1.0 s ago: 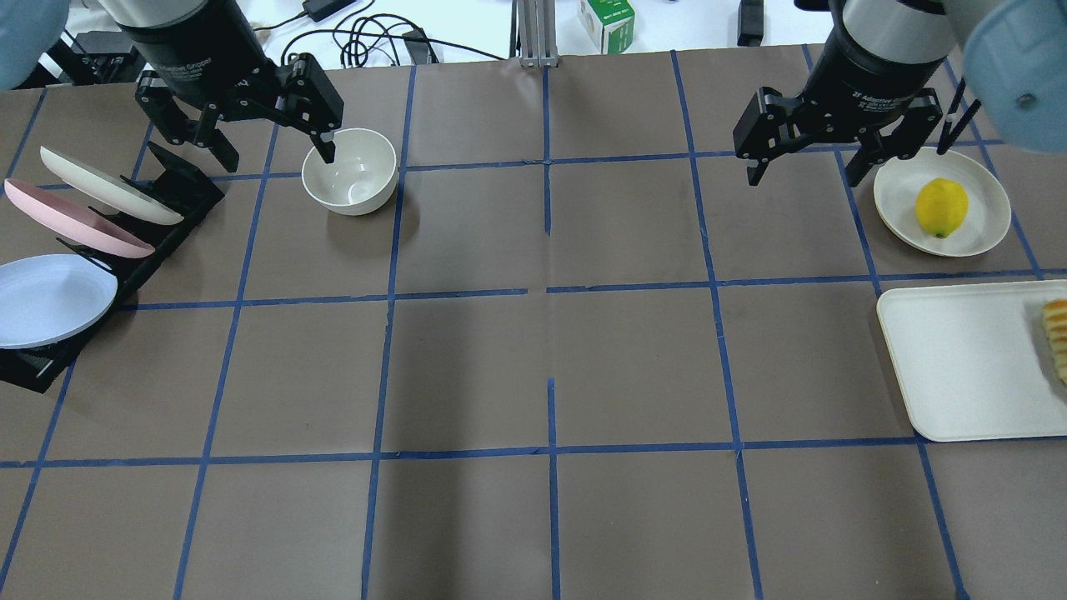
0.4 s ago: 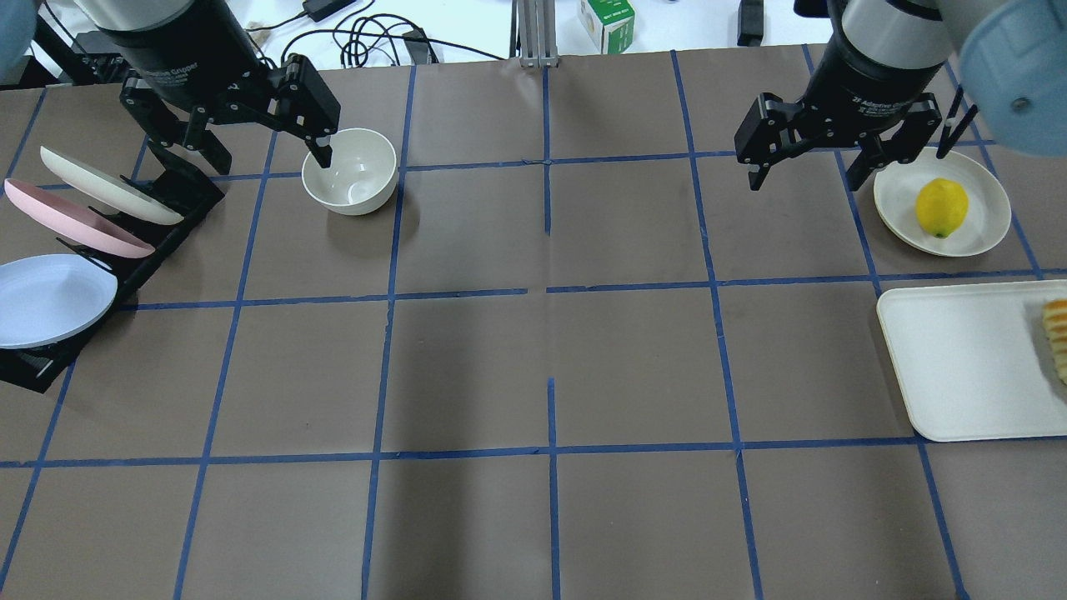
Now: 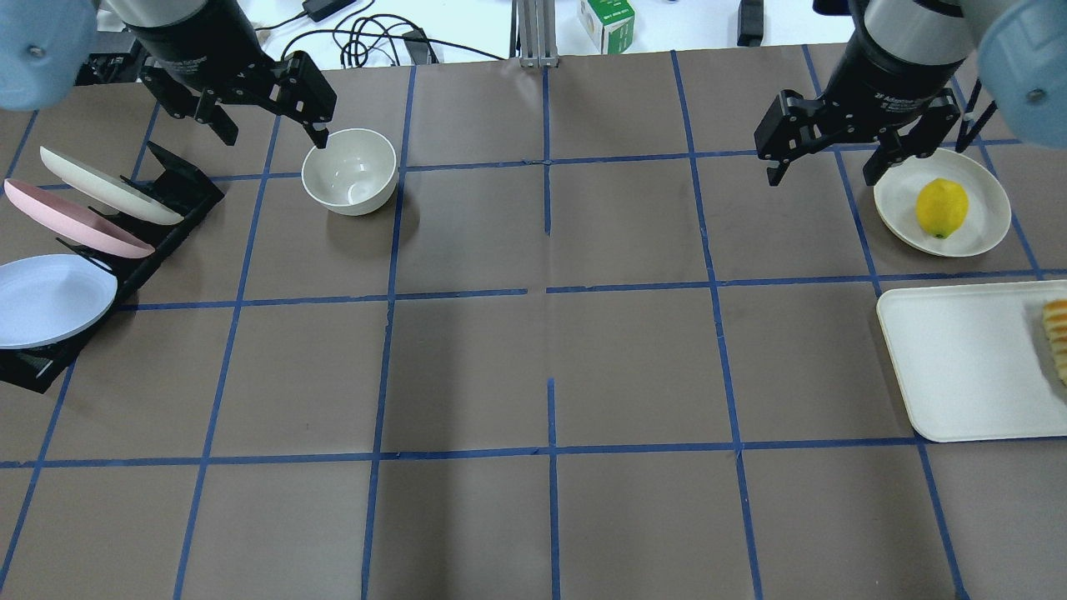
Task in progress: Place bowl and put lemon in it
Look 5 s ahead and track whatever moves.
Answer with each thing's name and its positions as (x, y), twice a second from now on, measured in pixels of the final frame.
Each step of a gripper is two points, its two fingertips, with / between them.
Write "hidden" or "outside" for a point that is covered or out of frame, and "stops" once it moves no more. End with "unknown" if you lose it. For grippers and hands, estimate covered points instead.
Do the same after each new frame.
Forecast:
white bowl: (350, 172) (350, 172) (350, 172) (350, 172) (353, 171) (380, 167) (463, 189) (528, 234) (516, 237) stops
yellow lemon: (942, 207) (942, 207) (942, 207) (942, 207) (942, 207) (942, 207) (949, 207) (968, 199) (943, 187) (901, 180) (787, 169)
robot's left gripper: (238, 141)/(321, 142) (262, 128)/(328, 129) (264, 161)/(320, 158) (292, 177)/(342, 170) (312, 183)/(338, 178) (340, 172)/(341, 171) (425, 200)/(425, 200) (496, 247)/(496, 247) (494, 243)/(494, 243) (363, 207)/(368, 206) (214, 185)/(271, 182)
robot's right gripper: (775, 179)/(863, 179) (872, 163)/(951, 160) (912, 170)/(980, 164) (929, 186)/(994, 184) (926, 193)/(988, 194) (918, 196)/(978, 201) (928, 202)/(974, 205) (948, 191)/(994, 196) (920, 177)/(969, 184) (884, 169)/(934, 177) (753, 156)/(802, 169)

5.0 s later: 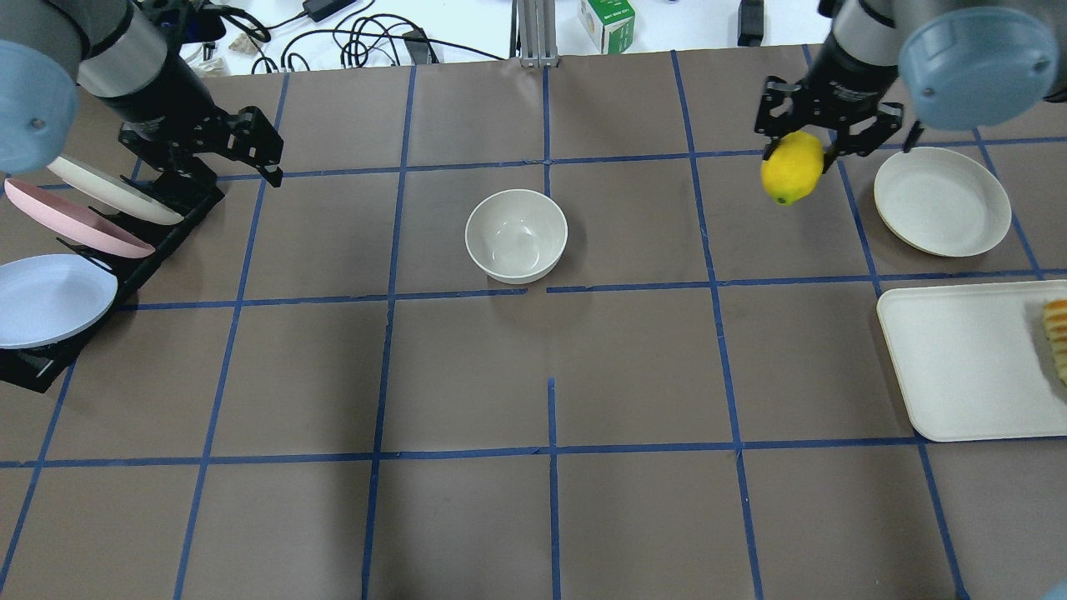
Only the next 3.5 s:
yellow lemon: (792, 168) (614, 183) (541, 202) (523, 218) (519, 232) (522, 241) stops
robot's left gripper: (217, 186)/(272, 182) (210, 187)/(292, 181) (238, 193)/(321, 187) (239, 179)/(323, 174) (237, 184)/(320, 179) stops
robot's right gripper: (758, 156)/(807, 169) (597, 168)/(642, 185) (513, 194)/(554, 210) (507, 208)/(546, 220) (505, 211)/(553, 224) (515, 193)/(576, 206) (656, 161)/(729, 166) (770, 149)/(857, 158)

